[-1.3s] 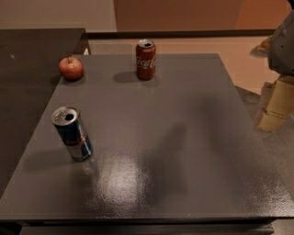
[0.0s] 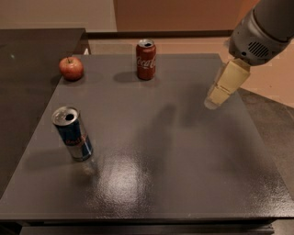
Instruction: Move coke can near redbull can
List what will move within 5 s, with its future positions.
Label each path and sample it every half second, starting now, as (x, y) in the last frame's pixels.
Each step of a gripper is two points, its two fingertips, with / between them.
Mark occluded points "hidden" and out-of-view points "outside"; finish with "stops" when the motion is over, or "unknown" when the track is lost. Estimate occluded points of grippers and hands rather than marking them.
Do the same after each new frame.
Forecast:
red coke can: (146, 60) (146, 60) (146, 60) (146, 60) (146, 60) (146, 60) (146, 60) (146, 60) (147, 59) (149, 57) (152, 56)
robot gripper: (209, 106)/(226, 44) (184, 96)/(204, 43) (158, 86)/(183, 41) (146, 77)/(170, 39) (138, 69)/(162, 38) (132, 64)/(156, 37) (130, 62)/(152, 38) (129, 60)/(147, 40) (136, 60)/(142, 46) (139, 57)/(144, 45) (142, 57)/(147, 44)

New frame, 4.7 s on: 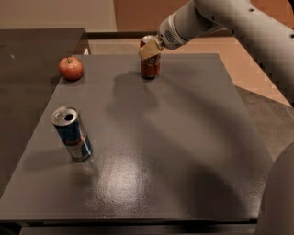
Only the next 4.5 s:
red coke can: (150, 56) (151, 60) (147, 71) (139, 87) (133, 99) (126, 107) (119, 112) (116, 118) (117, 123) (115, 124)
robot gripper: (140, 56)/(145, 45) (141, 61)/(146, 47) (139, 73)/(143, 56) (133, 90)/(136, 68) (127, 103)/(129, 78) (120, 112)/(122, 85) (114, 117)/(114, 90) (111, 124)/(110, 95) (112, 130)/(109, 100) (110, 132)/(107, 101)

